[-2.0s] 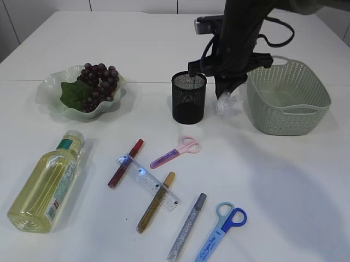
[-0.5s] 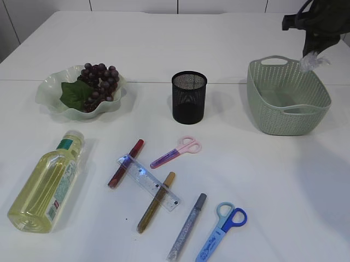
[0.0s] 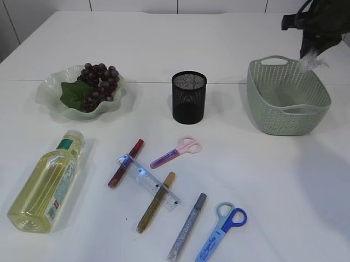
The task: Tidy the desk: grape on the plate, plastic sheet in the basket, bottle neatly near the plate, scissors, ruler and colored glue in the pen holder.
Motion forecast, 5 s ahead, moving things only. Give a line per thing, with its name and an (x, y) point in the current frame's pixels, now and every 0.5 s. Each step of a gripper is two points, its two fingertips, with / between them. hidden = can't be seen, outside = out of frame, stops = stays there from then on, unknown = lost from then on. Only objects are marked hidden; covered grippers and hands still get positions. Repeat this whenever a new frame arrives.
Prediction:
crumpled clear plastic sheet: (312, 61) (286, 103) (283, 102) stops
robot's left gripper: outside outside outside outside outside outside outside outside/(18, 127) (17, 122)/(51, 123) (31, 152)/(62, 154) (40, 159)/(70, 161)
robot's right gripper: (303, 55)/(313, 55) (287, 54)/(315, 57) (288, 54)/(315, 56) (301, 32)/(331, 36) outside outside outside outside outside outside outside

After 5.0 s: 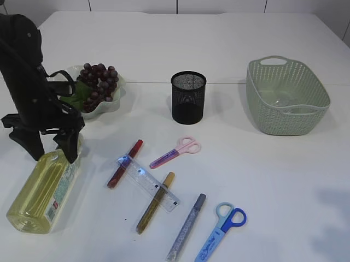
bottle of yellow liquid: (47, 185) (47, 185) (46, 184) (45, 184) (45, 184) (45, 183) (35, 172) (31, 142) (28, 104) (25, 77) (37, 77)
robot's left gripper: (41, 158)/(70, 160) (45, 165)/(74, 167) (47, 169)/(75, 171) (51, 171)/(74, 173) (52, 171)/(73, 172) (51, 169)/(72, 170) (37, 166)/(59, 168) (38, 112)/(60, 113) (22, 86)/(46, 87) (11, 64)/(35, 64) (26, 61)/(50, 62)

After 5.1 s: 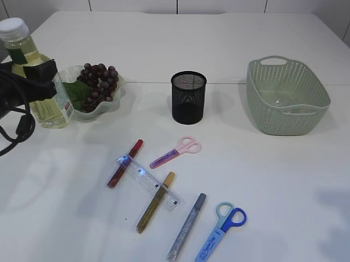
bottle of yellow liquid: (39, 78) (53, 92) (60, 99) (62, 104) (63, 106) (64, 107) stops
robot's left gripper: (29, 62)/(52, 64) (45, 78)/(66, 79) (52, 86)/(73, 87) (54, 89)/(74, 91) (55, 91)/(75, 93) (57, 94)/(76, 96) (59, 94)/(80, 97) (55, 86)/(81, 88) (44, 56)/(71, 59) (28, 31)/(58, 33) outside/(27, 22)

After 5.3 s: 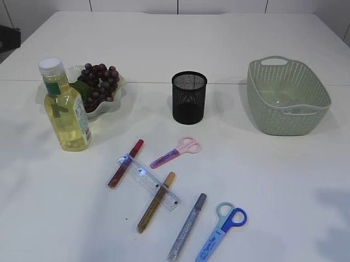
robot's left gripper: outside/(15, 37) (43, 40)/(66, 49) (90, 89)/(106, 99) (132, 111)/(143, 120) (164, 130)/(173, 139) (169, 137)/(177, 146) (175, 147)/(183, 155) (179, 143)/(187, 151) (177, 147)/(184, 155) (166, 148)/(174, 156) (164, 151)/(171, 159)

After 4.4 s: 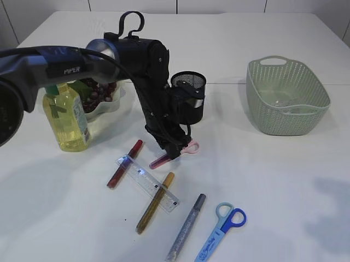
pink scissors: (177, 152) (177, 152) (177, 152) (177, 152) (178, 153) (178, 154) (180, 154) (183, 153) stops
robot's left gripper: (169, 147)/(177, 156) (165, 151)/(172, 158) (164, 155)/(171, 162) (166, 156)/(170, 161) (166, 157)/(170, 161) (165, 158)/(169, 162) (168, 149)/(172, 153) (170, 147)/(174, 150) (174, 147)/(177, 150) (178, 150)/(184, 155) (177, 148)/(184, 155)

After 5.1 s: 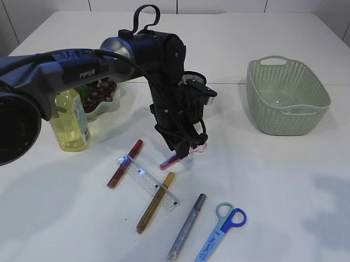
robot's left gripper: (177, 149)/(185, 155) (176, 150)/(183, 157) (178, 150)/(185, 157) (177, 151)/(185, 158) (176, 151)/(184, 159) (175, 152)/(183, 160) (175, 153)/(182, 160) (174, 153)/(182, 160) (175, 154)/(182, 161) (179, 158)/(186, 165) (178, 158)/(185, 164)

